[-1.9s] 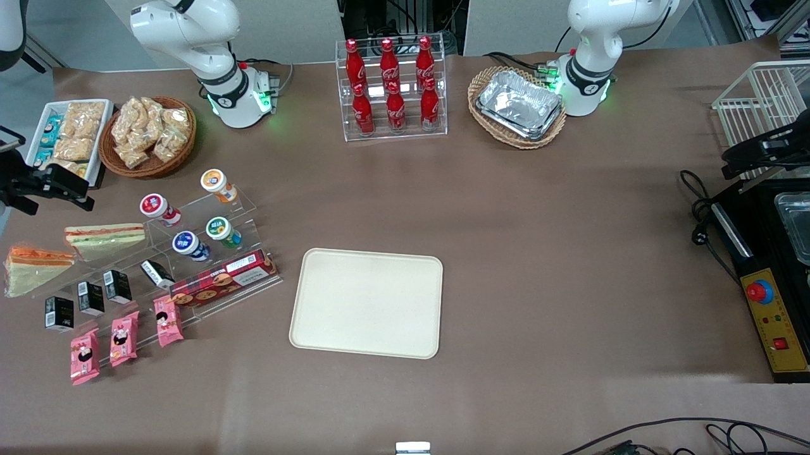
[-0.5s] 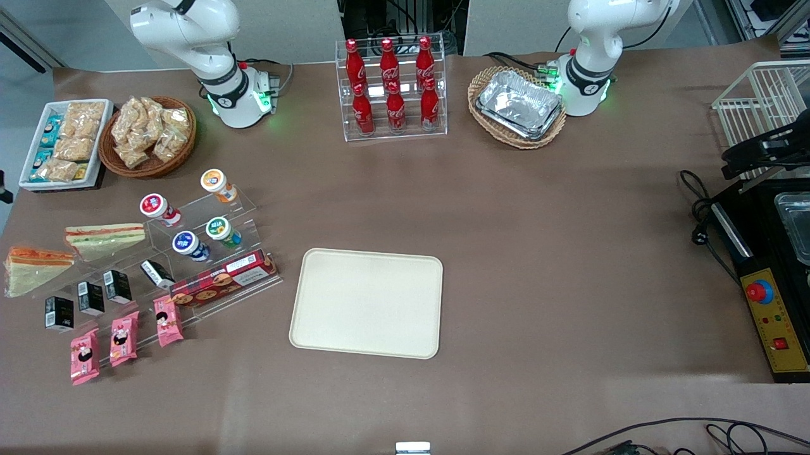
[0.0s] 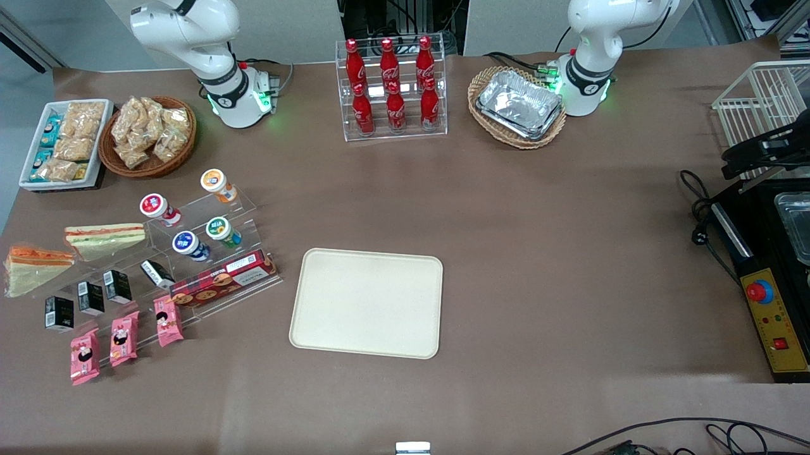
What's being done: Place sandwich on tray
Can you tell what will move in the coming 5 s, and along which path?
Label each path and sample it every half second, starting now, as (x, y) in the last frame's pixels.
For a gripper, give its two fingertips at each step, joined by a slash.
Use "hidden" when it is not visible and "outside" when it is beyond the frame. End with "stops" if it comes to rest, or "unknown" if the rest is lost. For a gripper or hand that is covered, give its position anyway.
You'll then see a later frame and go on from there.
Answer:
wrapped sandwich with orange filling: (35, 269) (35, 269) (35, 269) (35, 269) (35, 269) (35, 269) (35, 269) (35, 269) (34, 270) (26, 273) (16, 271)
left gripper: outside outside outside outside outside outside outside (21, 275)/(20, 242) (23, 281)/(12, 253) (20, 281)/(9, 258) outside

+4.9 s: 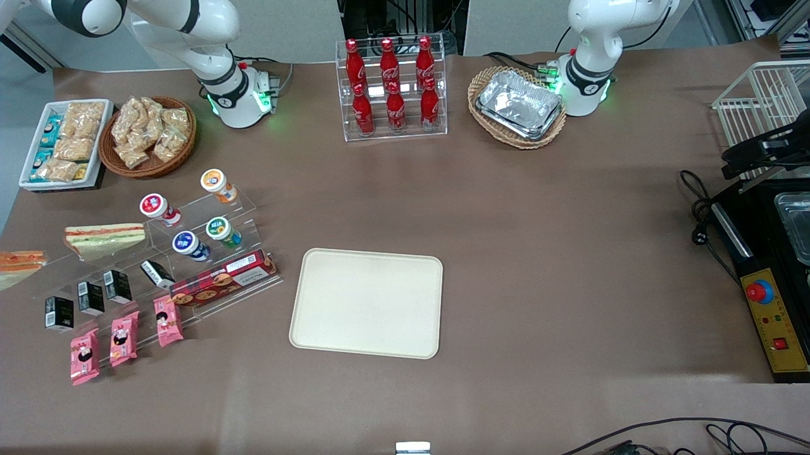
wrapped sandwich with orange filling: (11, 268) (45, 287) (154, 296) (260, 306) (334, 313) (352, 317) stops
left gripper: outside (14, 290)/(20, 270) (129, 302)/(135, 281) (243, 313)/(249, 293) (332, 319)/(337, 302) (359, 321)/(364, 305) (360, 326)/(366, 305) (356, 325)/(365, 301) (329, 292)/(341, 269) (271, 247)/(271, 228) (208, 207)/(204, 189)

